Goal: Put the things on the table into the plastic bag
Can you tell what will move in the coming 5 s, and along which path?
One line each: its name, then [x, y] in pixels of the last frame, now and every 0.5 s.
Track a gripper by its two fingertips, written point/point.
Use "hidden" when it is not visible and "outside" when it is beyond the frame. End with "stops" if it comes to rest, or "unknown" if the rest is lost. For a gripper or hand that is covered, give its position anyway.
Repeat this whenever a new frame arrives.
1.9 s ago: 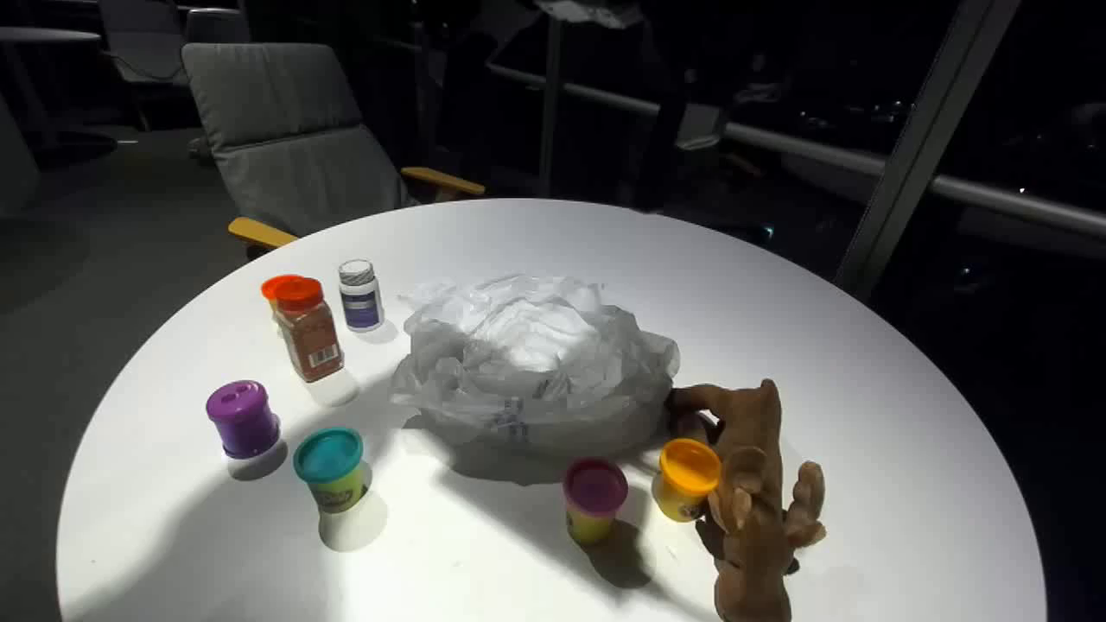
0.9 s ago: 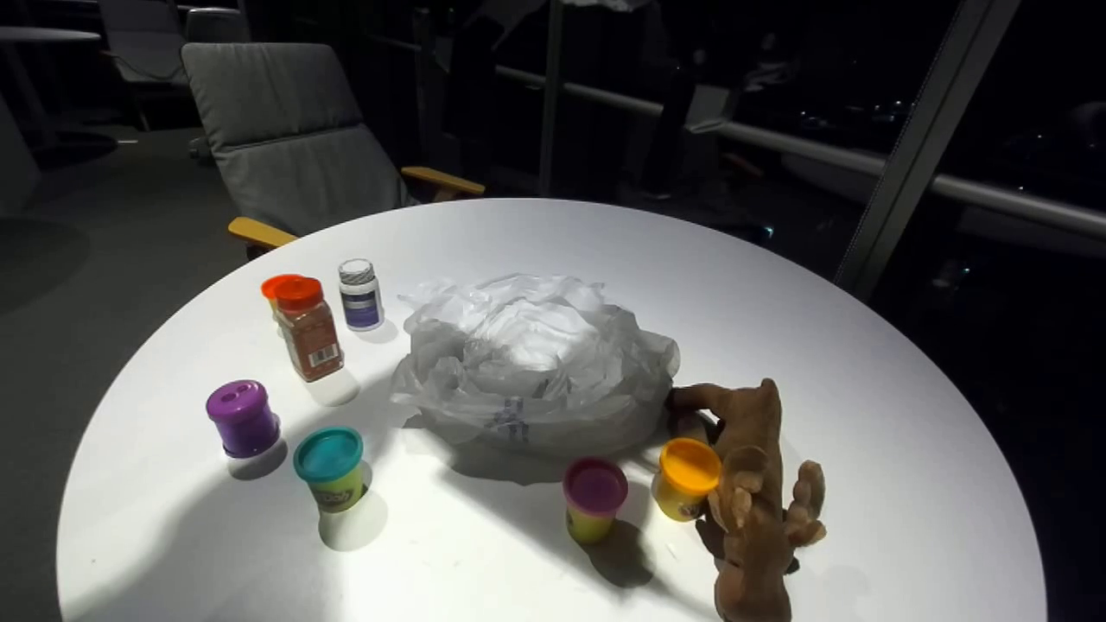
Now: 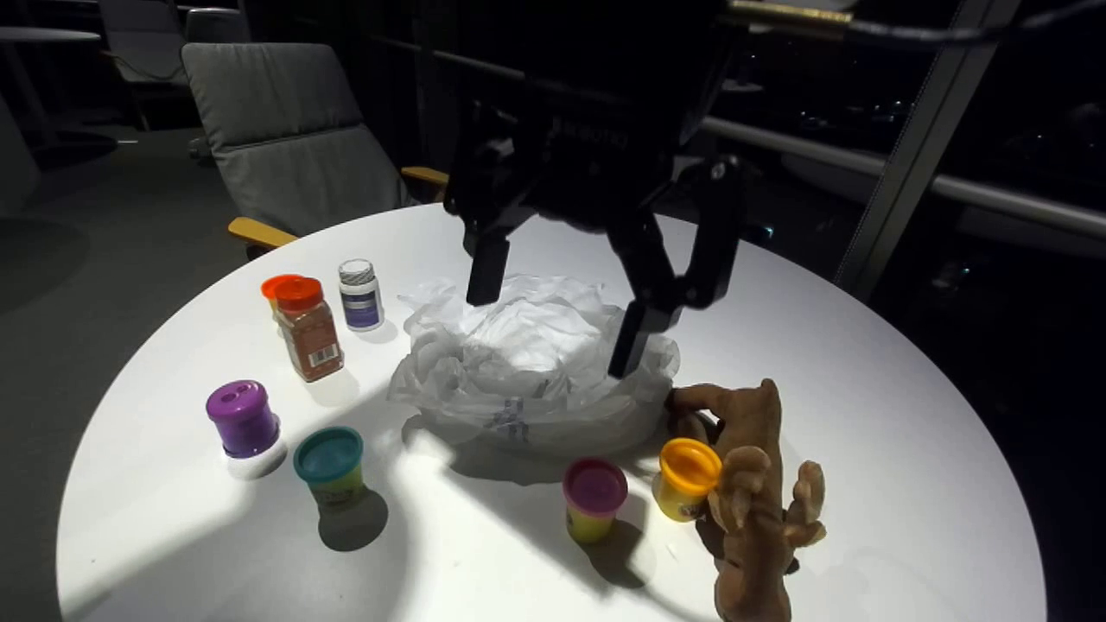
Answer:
yellow tub with magenta lid: [593, 499] [593, 499] [593, 499] [593, 499] [607, 515] [647, 402] [568, 276] [531, 308] [551, 333] [556, 339] [558, 340]
black two-finger gripper: [480, 302]/[619, 375] [492, 416]/[607, 496] [520, 452]/[620, 521] [548, 466]/[635, 532] [586, 486]/[634, 518] [621, 380]/[676, 421] [547, 262]/[596, 290] [515, 295]/[552, 318] [539, 314]/[578, 337] [552, 299]/[607, 332] [576, 340]/[649, 393]

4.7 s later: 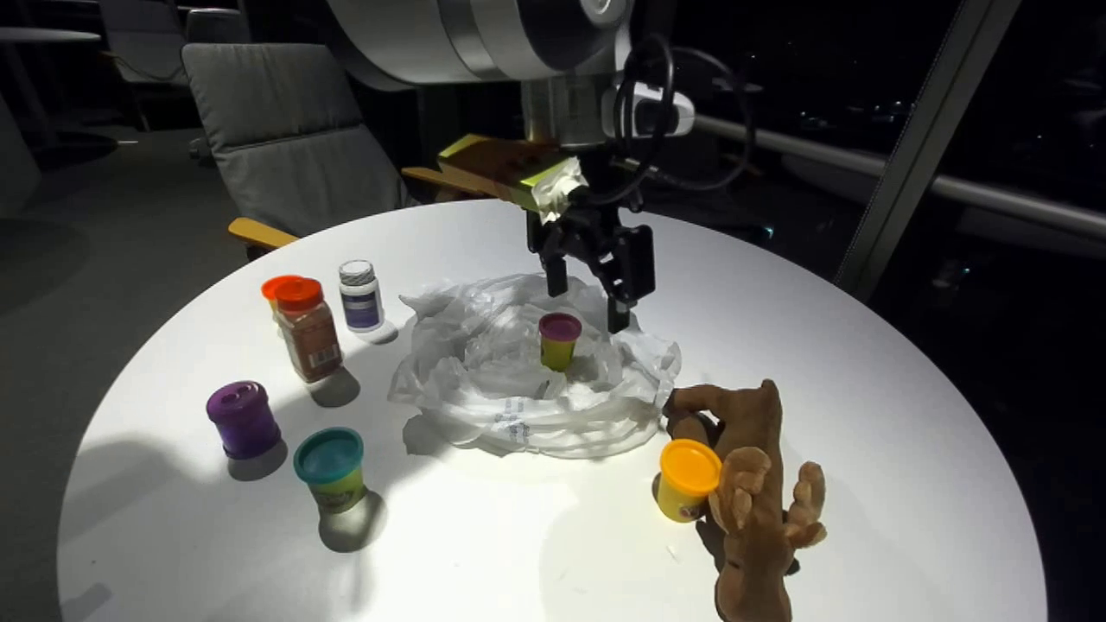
yellow tub with light orange lid: [686, 479] [686, 479] [686, 479] [686, 479] [690, 480] [696, 464] [657, 402] [567, 322] [565, 351] [577, 371] [577, 371]
black two-finger gripper: [556, 294]/[617, 330] [586, 363]/[664, 424] [615, 432]/[712, 518] [644, 444]/[722, 516] [671, 455]/[728, 512] [679, 443]/[718, 489] [639, 382]/[678, 428] [552, 306]/[581, 344] [546, 330]/[587, 365] [558, 339]/[621, 379] [619, 316]/[697, 390]

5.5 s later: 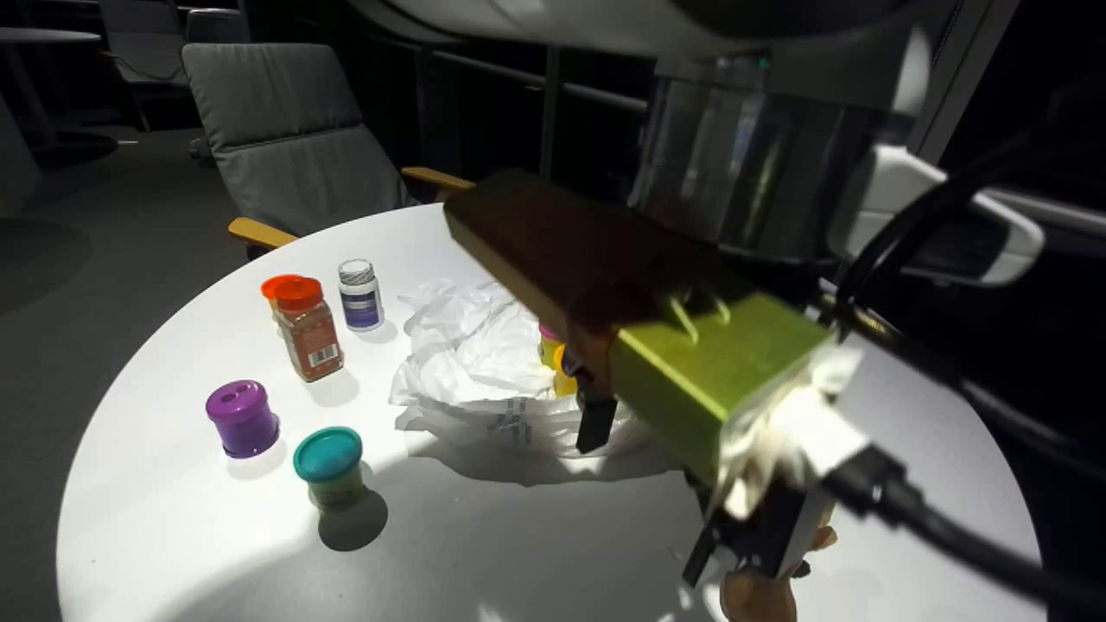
red toy strawberry: hidden hidden hidden hidden hidden [584, 411] [567, 383] [541, 340] [515, 298] [523, 306] [527, 311]
black two-finger gripper: [588, 449]/[689, 582] [573, 591]/[672, 620] [570, 620]/[655, 620] [592, 620]/[653, 620] [596, 556]/[643, 569] [574, 432]/[617, 469] [551, 365]/[588, 404] [528, 326]/[558, 358] [504, 287]/[528, 311] [518, 278]/[551, 304] [511, 247]/[566, 284]

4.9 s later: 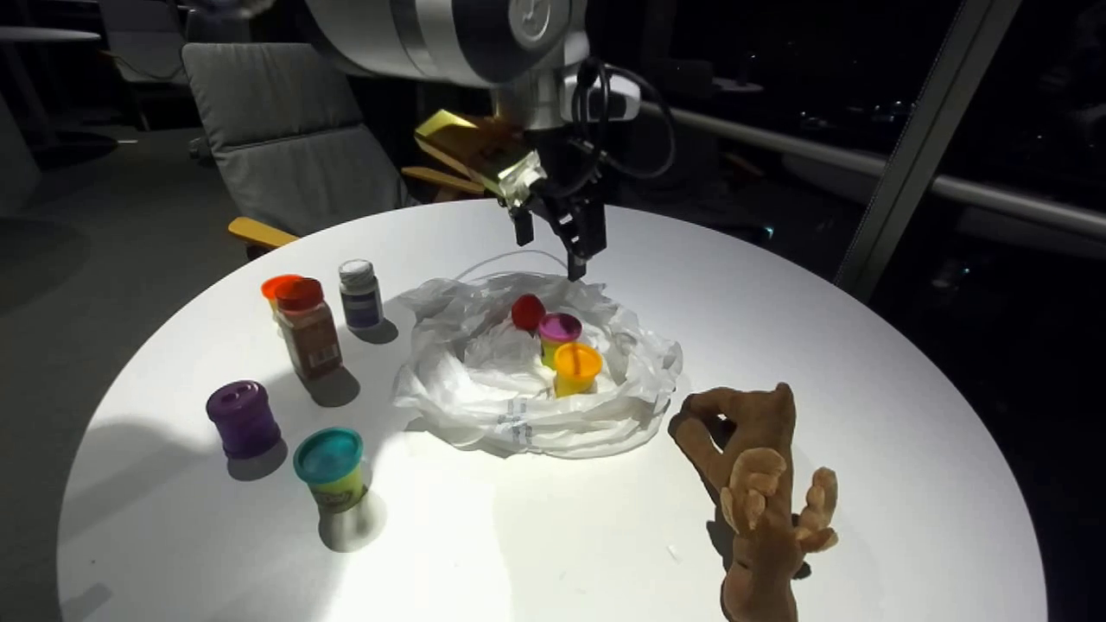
yellow tub with teal lid: [332, 468] [332, 468] [332, 468] [332, 468] [329, 465] [369, 407] [416, 340] [467, 308] [496, 352] [502, 370] [503, 371]
black two-finger gripper: [524, 244]/[575, 280] [426, 277]/[503, 316] [283, 392]/[375, 447] [264, 426]/[344, 475] [299, 444]/[356, 478] [343, 390]/[394, 419] [387, 325]/[437, 350] [439, 294]/[485, 317] [470, 340]/[510, 367] [475, 336]/[528, 369] [393, 313]/[463, 347]

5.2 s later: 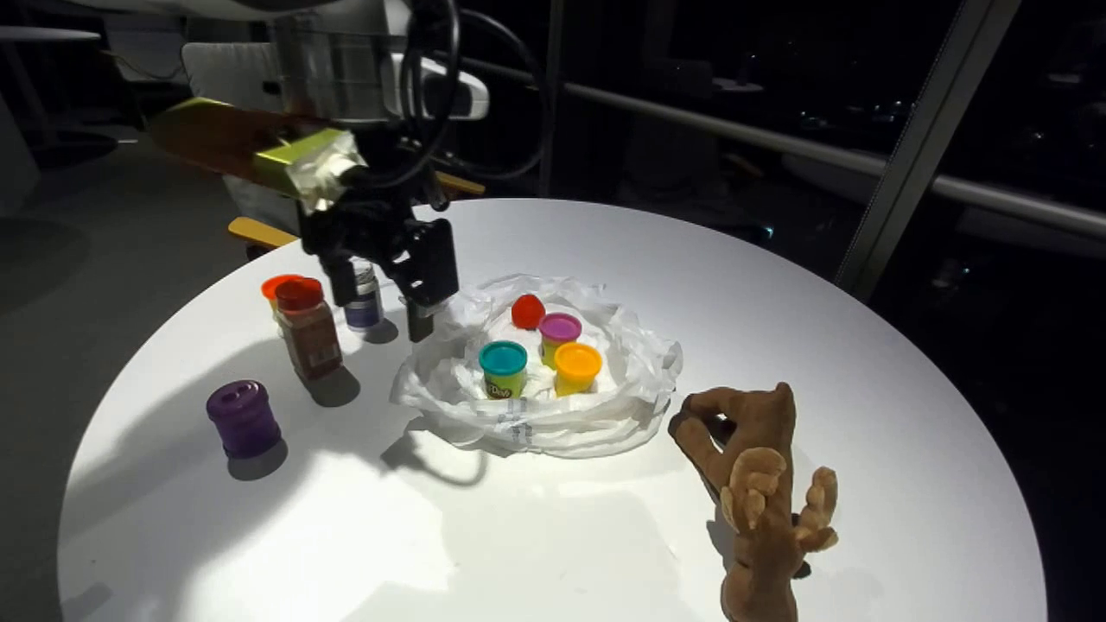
purple plastic container: [244, 418] [244, 418] [244, 418] [244, 418] [260, 416] [285, 412] [384, 362] [502, 301] [510, 296] [490, 327] [486, 336]
black two-finger gripper: [344, 304]/[420, 339] [222, 321]/[303, 361] [169, 354]/[252, 396] [176, 379]/[258, 421] [210, 389]/[277, 426] [254, 395]/[298, 425] [359, 345]/[397, 371] [479, 282]/[515, 304] [491, 279]/[525, 304] [474, 309]/[502, 335] [429, 260]/[468, 290]

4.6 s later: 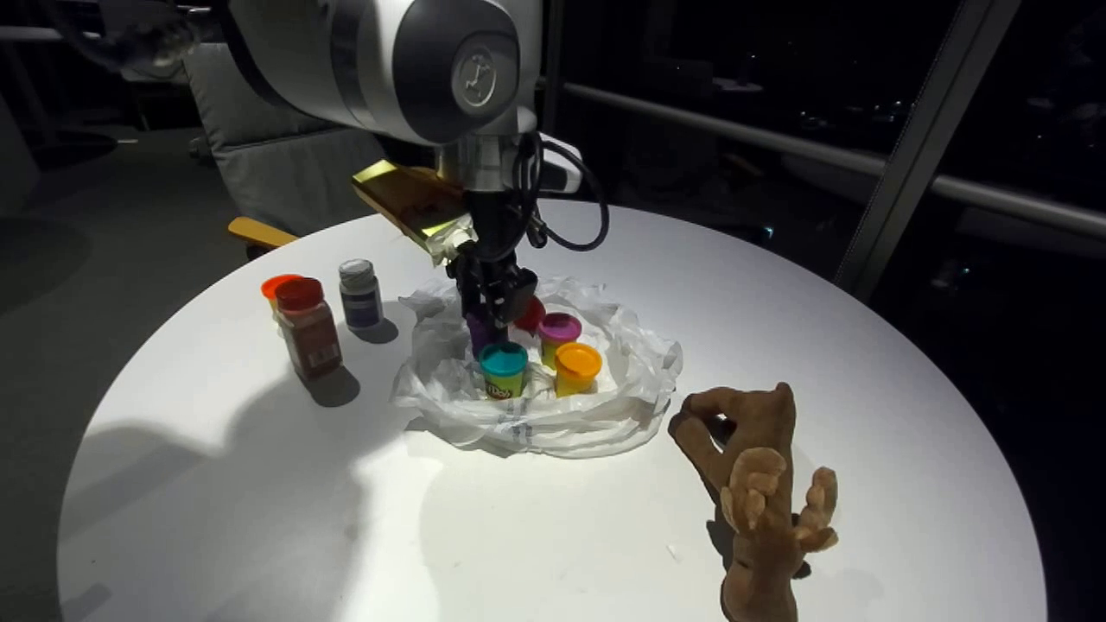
spice jar with red cap: [309, 330] [309, 330] [309, 330] [309, 330] [309, 330] [309, 330] [370, 304] [446, 260] [509, 239] [538, 269] [563, 264]
black two-finger gripper: [470, 316]/[498, 342] [418, 246]/[461, 277] [362, 189]/[418, 226] [276, 222]/[336, 258] [268, 257]/[322, 292] [279, 293]/[325, 326] [345, 271]/[379, 297] [422, 227]/[456, 250] [488, 206]/[521, 226] [522, 236]/[555, 255] [548, 230]/[581, 251]

